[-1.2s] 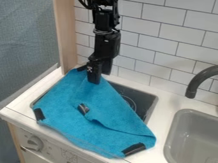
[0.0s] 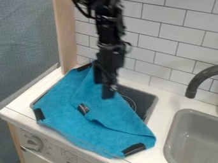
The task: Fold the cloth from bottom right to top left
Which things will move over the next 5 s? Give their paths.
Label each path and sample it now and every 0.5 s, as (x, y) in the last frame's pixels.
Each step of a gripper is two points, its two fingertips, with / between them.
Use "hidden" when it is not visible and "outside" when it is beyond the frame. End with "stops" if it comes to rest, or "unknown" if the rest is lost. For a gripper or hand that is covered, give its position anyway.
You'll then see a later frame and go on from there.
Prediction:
blue cloth: (93, 113) (93, 113) (93, 113) (93, 113) (93, 113) (94, 114) (95, 115) (94, 113) (89, 107) (87, 105) (87, 106)
black robot gripper: (108, 98)/(98, 83) (121, 115)/(109, 99) (134, 133)/(119, 115) (140, 146)/(125, 127) (141, 156)/(128, 138) (139, 157)/(129, 143) (135, 151)/(129, 143) (130, 134)/(127, 131) (111, 99)/(108, 96) (100, 90)/(97, 88) (98, 95)/(95, 92)

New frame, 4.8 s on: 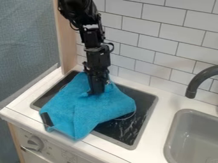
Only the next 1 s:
black robot gripper: (98, 93)/(95, 91) (99, 97)/(96, 94) (100, 98)/(89, 92)

